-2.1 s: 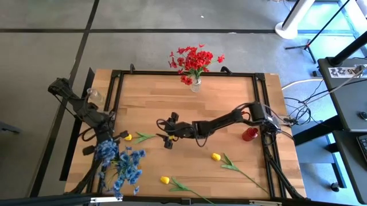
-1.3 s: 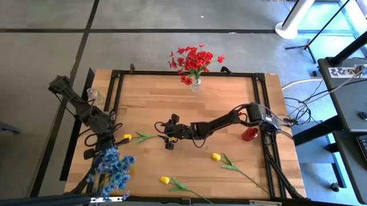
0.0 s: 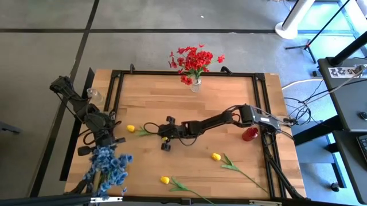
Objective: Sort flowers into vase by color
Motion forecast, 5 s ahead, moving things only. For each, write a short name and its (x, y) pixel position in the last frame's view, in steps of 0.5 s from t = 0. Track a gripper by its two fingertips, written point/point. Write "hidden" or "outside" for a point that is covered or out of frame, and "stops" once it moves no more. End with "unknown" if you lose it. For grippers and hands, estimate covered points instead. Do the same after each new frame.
yellow tulip: (151, 133) (155, 129) (157, 128) (158, 126) (156, 116) (148, 97) (160, 98) (159, 110) (156, 111) (160, 116) (167, 124)
blue flower bouquet: (109, 169) (120, 164) (125, 161) (123, 160) (121, 162) stops
robot's left gripper: (111, 164)/(105, 167) (122, 159)/(121, 160) (127, 155)/(122, 158) (128, 153)/(122, 159) (123, 143)/(117, 150) (129, 124)/(127, 131) (139, 111)/(140, 118) (156, 112)/(155, 120) (162, 111)/(161, 115) (166, 116)/(166, 116) (172, 124)/(172, 124)
robot's right gripper: (158, 134)/(158, 133) (163, 129)/(163, 129) (165, 129)/(165, 129) (166, 129)/(166, 129) (165, 120)/(165, 120) (158, 103)/(158, 103) (172, 106)/(172, 106) (168, 117)/(168, 117) (165, 114)/(165, 114) (167, 120)/(171, 109) (159, 121)/(161, 113)

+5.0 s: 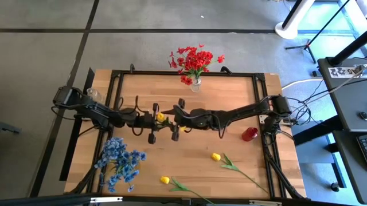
yellow tulip: (167, 124) (169, 121) (221, 118) (256, 108) (259, 113) (260, 117) (257, 121) (254, 125) (251, 129) (253, 130) (259, 133)
robot's left gripper: (172, 124)/(172, 124) (171, 121)/(170, 125) (164, 131)/(163, 136) (160, 136)/(158, 142) (161, 135)/(158, 141) (161, 132)/(159, 138) (161, 132)/(159, 138) (161, 132)/(159, 138) (160, 137)/(157, 142) stops
robot's right gripper: (159, 121)/(161, 113) (166, 117)/(166, 116) (219, 109)/(220, 109) (252, 106)/(252, 106) (254, 110)/(254, 110) (253, 114)/(253, 114) (254, 112)/(254, 112) (255, 114)/(255, 114) (252, 129)/(251, 124) (258, 133)/(256, 122) (260, 139)/(260, 128)

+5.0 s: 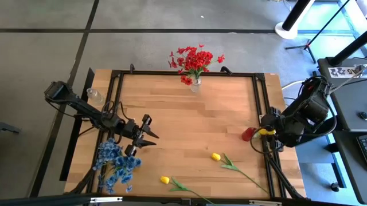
yellow tulip: (234, 168) (234, 168) (234, 168) (234, 168) (234, 168) (234, 168) (233, 167) (229, 160) (244, 121) (256, 105) (257, 108)
blue flower bouquet: (117, 165) (115, 166) (113, 167) (113, 167) (111, 169) (107, 171) stops
robot's left gripper: (158, 138)/(155, 144) (155, 144)/(152, 150) (153, 144)/(150, 150) (153, 144)/(150, 150) (154, 146)/(151, 152) (150, 152)/(146, 157) (144, 160)/(139, 165) (150, 162)/(146, 168) (150, 161)/(146, 166) (148, 164)/(144, 169) (147, 165)/(143, 170)
robot's right gripper: (260, 139)/(260, 128) (271, 134)/(268, 124) (266, 131)/(259, 120) (250, 188)/(242, 176) (243, 192)/(245, 181) (221, 176)/(227, 168) (226, 165)/(230, 158) (219, 158)/(220, 157) (243, 121)/(243, 121) (255, 99)/(255, 98) (256, 105)/(256, 105)

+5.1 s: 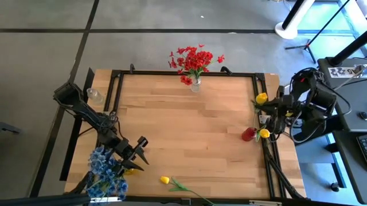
yellow tulip: (257, 109) (255, 118) (253, 124) (250, 125) stops
blue flower bouquet: (107, 174) (107, 174) (107, 174) (106, 175) (106, 174) (110, 171) (115, 168) stops
robot's left gripper: (147, 165)/(143, 170) (147, 165)/(143, 170) (147, 165)/(143, 170) (147, 165)/(143, 170) (140, 174)/(135, 178) (148, 161)/(145, 166) (162, 123)/(162, 129) (170, 114)/(170, 119) (171, 120)/(171, 125) stops
robot's right gripper: (255, 106)/(255, 106) (253, 118)/(253, 117) (255, 126)/(255, 121) (263, 122)/(261, 116) (245, 134)/(245, 123) (210, 148)/(211, 135) (200, 152)/(202, 140) (184, 176)/(185, 165) (192, 189)/(191, 179) (207, 199)/(206, 189) outside/(207, 196)

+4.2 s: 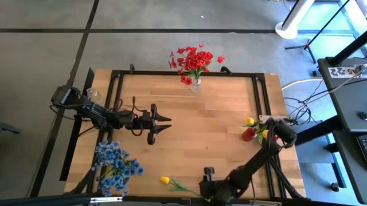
yellow tulip: (262, 135) (261, 135) (260, 134) (259, 133) (256, 132) (255, 130) (254, 129) (253, 127) (252, 123) stops
yellow tulip: (250, 125) (250, 125) (250, 125) (250, 125) (250, 125) (250, 124) (250, 123) (249, 122) (250, 117) stops
robot's left gripper: (171, 121)/(171, 126) (171, 121)/(171, 126) (171, 122)/(171, 126) (171, 124)/(171, 129) (167, 140)/(165, 146) (163, 150)/(161, 155) stops
robot's right gripper: (200, 194)/(199, 184) (212, 204)/(209, 194) (208, 203)/(206, 193) (207, 193)/(206, 189) (193, 197)/(191, 190) (187, 196)/(183, 188) (188, 193)/(185, 186) (184, 193)/(180, 186) (176, 195)/(173, 184) (176, 196)/(173, 186) (174, 192)/(174, 191)

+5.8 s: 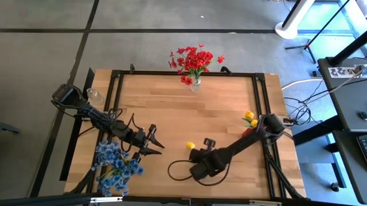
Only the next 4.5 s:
yellow tulip: (203, 164) (209, 169) (216, 134) (240, 97) (255, 92) (255, 99) (252, 103) (247, 110) (247, 116) (247, 117)
robot's left gripper: (164, 148)/(161, 154) (164, 149)/(161, 154) (163, 151)/(160, 156) (163, 151)/(160, 156) (164, 148)/(161, 153) (164, 145)/(162, 150) (167, 135)/(165, 140) (169, 118)/(167, 123) (169, 112)/(168, 117) (169, 111)/(168, 116)
robot's right gripper: (199, 156)/(199, 155) (200, 156)/(203, 151) (191, 143)/(191, 143) (242, 87)/(242, 87) (254, 88)/(254, 88) (255, 95)/(255, 95) (253, 99)/(253, 99) (246, 111)/(247, 108) (251, 116)/(253, 109) (258, 95)/(260, 88)

